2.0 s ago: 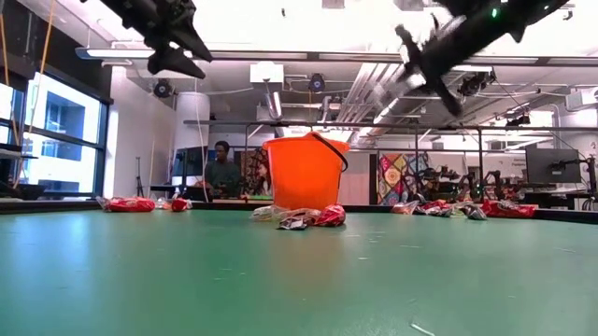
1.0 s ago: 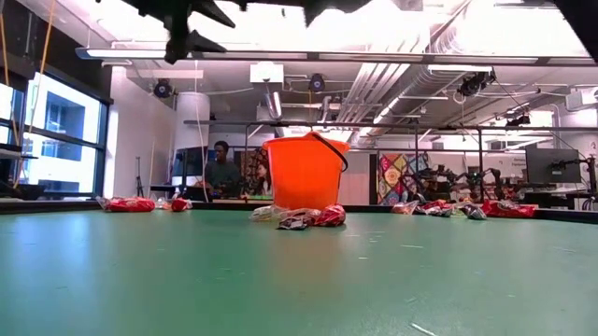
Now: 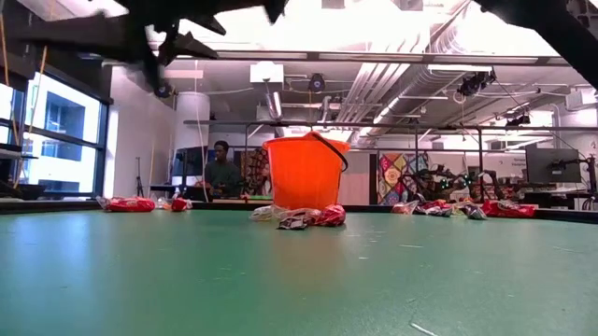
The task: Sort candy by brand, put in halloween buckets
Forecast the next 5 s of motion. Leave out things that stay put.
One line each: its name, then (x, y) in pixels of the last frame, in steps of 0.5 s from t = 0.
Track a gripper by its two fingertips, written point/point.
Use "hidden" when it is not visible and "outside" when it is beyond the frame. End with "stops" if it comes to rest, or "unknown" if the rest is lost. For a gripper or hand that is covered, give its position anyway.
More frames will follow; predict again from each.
yellow clear-wrapped candy: (267, 214) (267, 214) (267, 214) (259, 210) (233, 175) (187, 96) hidden hidden hidden hidden hidden
robot's left gripper: (219, 56)/(226, 35) (197, 76)/(203, 53) (238, 171)/(255, 158) (272, 208)/(294, 198) (249, 217)/(262, 216) (232, 121)/(232, 121) outside outside (98, 45)/(84, 8) (165, 80)/(170, 64) (169, 81)/(174, 68)
robot's right gripper: outside/(34, 34) (343, 86)/(342, 105) (414, 53)/(423, 74) (423, 44)/(429, 64) (421, 49)/(429, 66) (409, 40)/(419, 59) (392, 53)/(403, 66) (391, 58)/(402, 71) (341, 112)/(355, 131) (316, 208)/(340, 218) (320, 223)/(332, 224)

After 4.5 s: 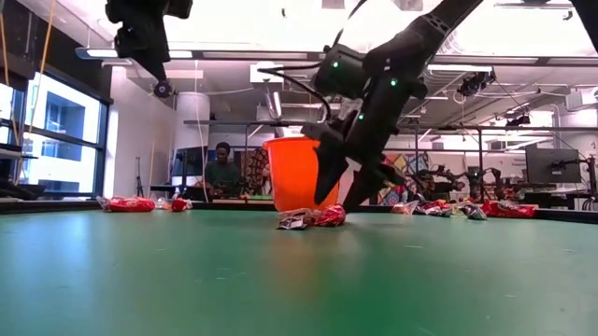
robot's left gripper: (165, 80)/(170, 64) (169, 81)/(174, 68) (168, 68)/(173, 57) (172, 56)/(180, 49) (176, 55)/(179, 53) (176, 56)/(179, 52) (176, 56)/(179, 52) (182, 54)/(186, 50) (201, 107)/(208, 103) (177, 174)/(188, 176) (183, 183)/(192, 188)
robot's right gripper: (316, 208)/(340, 218) (320, 223)/(332, 224) (324, 114)/(325, 114) (255, 25)/(255, 25) outside outside outside (244, 66)/(250, 93) (398, 84)/(396, 104) (412, 113)/(411, 133) (379, 112)/(385, 132)

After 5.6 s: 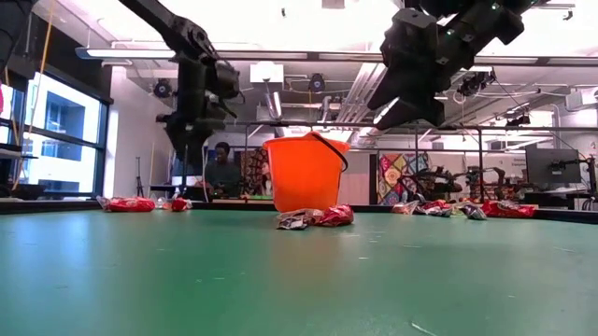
pink clear-wrapped candy: (178, 203) (178, 203) (178, 203) (178, 203) (181, 191) hidden hidden hidden hidden hidden hidden
robot's left gripper: (179, 163)/(190, 166) (183, 190)/(194, 198) (174, 199)/(191, 201) (174, 205)/(189, 208) (187, 197)/(188, 197) (170, 117)/(170, 117) outside outside (142, 74)/(150, 50) (218, 88)/(226, 75) (218, 89)/(224, 77)
robot's right gripper: (369, 111)/(377, 130) (367, 115)/(375, 132) (367, 115)/(375, 132) (367, 115)/(375, 132) (366, 117)/(375, 133) (366, 123)/(374, 135) (366, 125)/(374, 136) (366, 122)/(373, 134) (411, 141)/(429, 144) (413, 167)/(433, 173) (389, 192)/(408, 193)

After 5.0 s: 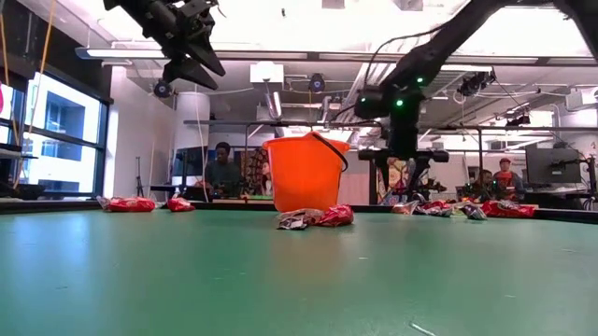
orange bucket: (306, 172) (306, 172) (306, 172) (292, 170) stops
orange clear-wrapped candy: (405, 208) (405, 207) (405, 206) (397, 154) (304, 62) hidden hidden hidden hidden hidden hidden
robot's left gripper: (218, 89)/(224, 77) (217, 89)/(224, 77) (218, 88)/(225, 77) (207, 63)/(213, 52) (217, 45)/(222, 26) outside outside outside outside (219, 2)/outside (220, 4)/outside
robot's right gripper: (389, 192)/(408, 193) (393, 209)/(411, 207) (411, 210)/(412, 210) (407, 151)/(407, 151) (343, 65)/(343, 65) outside outside outside (69, 30)/(102, 69) (298, 159)/(317, 168) (295, 189)/(316, 194)

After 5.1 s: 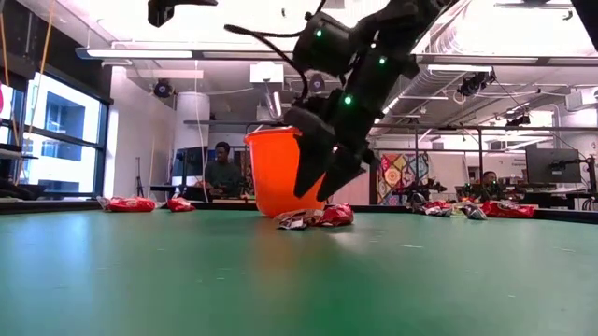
orange clear-wrapped candy: (299, 216) (290, 199) (263, 118) hidden hidden hidden hidden hidden hidden hidden hidden
dark brown candy packet: (292, 223) (292, 206) (283, 219) stops
pink clear-wrapped candy: (160, 203) (160, 203) (160, 203) (160, 203) (160, 203) (160, 203) (160, 203) (160, 203) (161, 199) (168, 179) (174, 159)
robot's left gripper: (219, 4)/outside (218, 7)/outside (217, 9)/outside (217, 11)/outside (216, 12)/outside (210, 22)/outside (199, 46)/(210, 26) (167, 159)/(184, 155) (149, 195)/(165, 198) (148, 200)/(162, 203) (160, 197)/(160, 197)
robot's right gripper: (296, 198)/(317, 203) (305, 221)/(316, 220) (260, 114)/(261, 114) (55, 18)/(57, 21) outside (81, 55)/(104, 86) (365, 130)/(350, 145) (371, 104)/(375, 128) (361, 131)/(373, 150) (368, 150)/(377, 163) (391, 170)/(398, 179)

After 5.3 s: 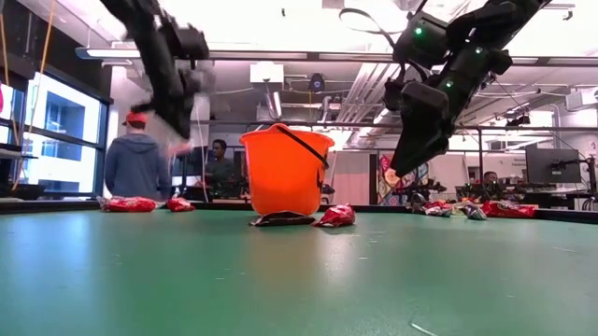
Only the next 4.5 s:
green clear-wrapped candy: (457, 211) (457, 211) (457, 211) (457, 211) (457, 211) (457, 211) (457, 211) (457, 211) (452, 184) (441, 143)
purple bucket: hidden hidden hidden hidden hidden hidden hidden (592, 121) (586, 136) (583, 145)
robot's left gripper: (188, 139)/(189, 139) outside outside (50, 44)/(59, 9) (204, 110)/(211, 93) (210, 131)/(215, 117) (211, 132)/(217, 120) (210, 133)/(217, 120) (221, 114)/(229, 101) (247, 62)/(251, 46)
robot's right gripper: (392, 172)/(397, 178) (392, 173)/(394, 177) (383, 163)/(387, 170) (405, 144)/(420, 148) (438, 165)/(458, 169) (450, 188)/(469, 193) (451, 201)/(467, 209) (455, 209)/(463, 213) (458, 192)/(459, 192) (400, 126)/(400, 126)

